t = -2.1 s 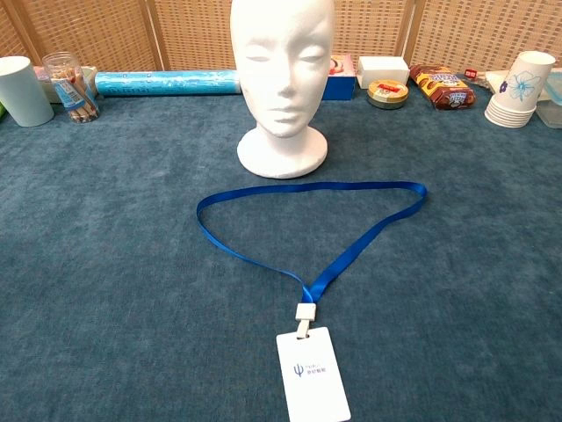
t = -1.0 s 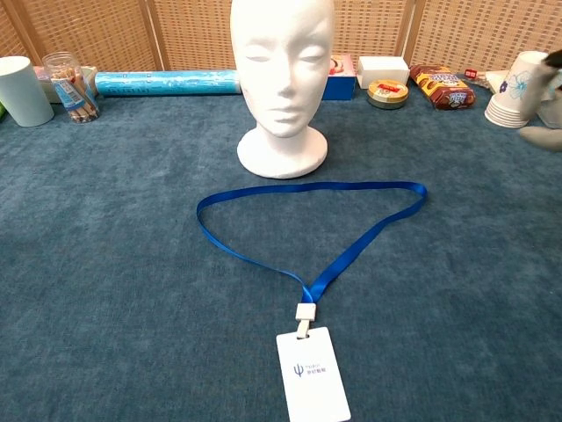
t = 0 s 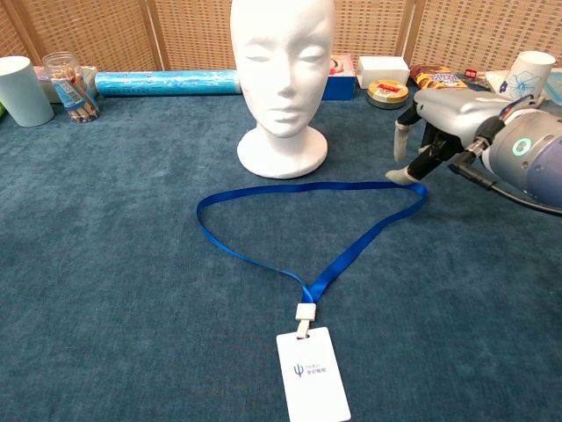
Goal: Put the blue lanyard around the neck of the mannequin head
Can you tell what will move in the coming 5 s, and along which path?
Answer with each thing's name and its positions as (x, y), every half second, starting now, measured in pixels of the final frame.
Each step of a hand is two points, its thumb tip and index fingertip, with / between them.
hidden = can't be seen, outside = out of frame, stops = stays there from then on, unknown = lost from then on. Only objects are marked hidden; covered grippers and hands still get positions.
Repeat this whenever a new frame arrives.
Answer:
left robot hand: outside outside outside outside outside outside outside outside (65, 173)/(30, 159) (108, 178)/(79, 166) (163, 188)/(140, 177)
right robot hand: (387, 175)/(399, 159) (386, 184)/(398, 170) (391, 185)/(403, 173) (394, 188)/(407, 177) (401, 187)/(413, 180) (407, 187)/(418, 181) (410, 186)/(419, 181) (408, 182)/(415, 177) (403, 178)/(410, 173) (404, 180)/(411, 176) (410, 184)/(416, 180)

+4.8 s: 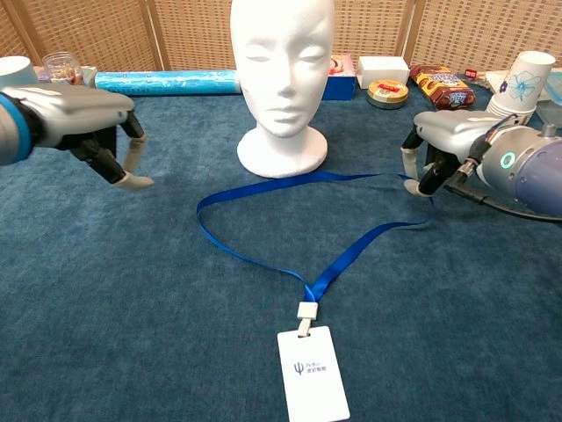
left robot hand: (152, 183)/(127, 172) (180, 195)/(159, 184) (206, 202)/(185, 190) (209, 208)/(189, 195) (210, 213)/(191, 198) (210, 212)/(192, 200) (210, 211)/(194, 203) (211, 210)/(196, 203) (211, 212)/(195, 204) (209, 209)/(195, 202) (206, 202)/(193, 197)
right robot hand: (406, 183)/(413, 178) (415, 186)/(421, 182) (418, 188)/(422, 184) (421, 189)/(426, 184) (423, 190)/(428, 186) (428, 192)/(432, 187) (432, 191)/(436, 186) (432, 189)/(437, 184) (434, 186)/(437, 181) (434, 182)/(438, 177) (437, 180)/(440, 175)

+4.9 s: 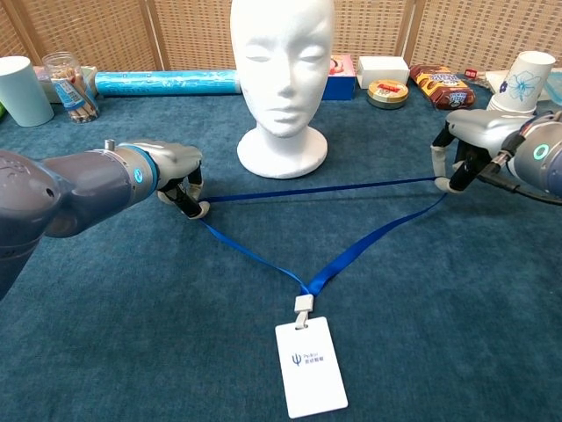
blue lanyard with white badge: (318, 295) (314, 283) (302, 251) (269, 158) (246, 91) (247, 74) (248, 61) (249, 55) (253, 48) (256, 46) (258, 46)
left robot hand: (207, 205)/(194, 200) (200, 193)/(189, 188) (171, 145)/(160, 141) (108, 42)/(93, 38) outside outside outside outside outside outside outside
right robot hand: (436, 181)/(440, 176) (438, 176)/(443, 171) (434, 134)/(437, 127) (436, 33)/(440, 24) outside outside outside outside outside outside outside

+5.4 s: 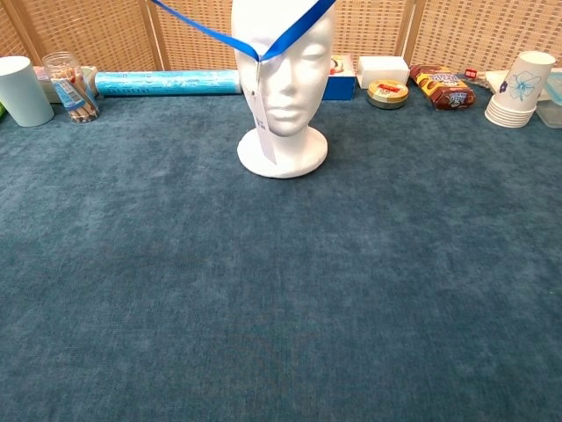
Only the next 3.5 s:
blue lanyard with white badge: (261, 43) (266, 56) (279, 80) (294, 121) (304, 160) stops
left robot hand: outside outside outside (190, 16)/(161, 0) (170, 7)/(140, 0) (105, 17)/(85, 4) (49, 40)/(41, 11) outside

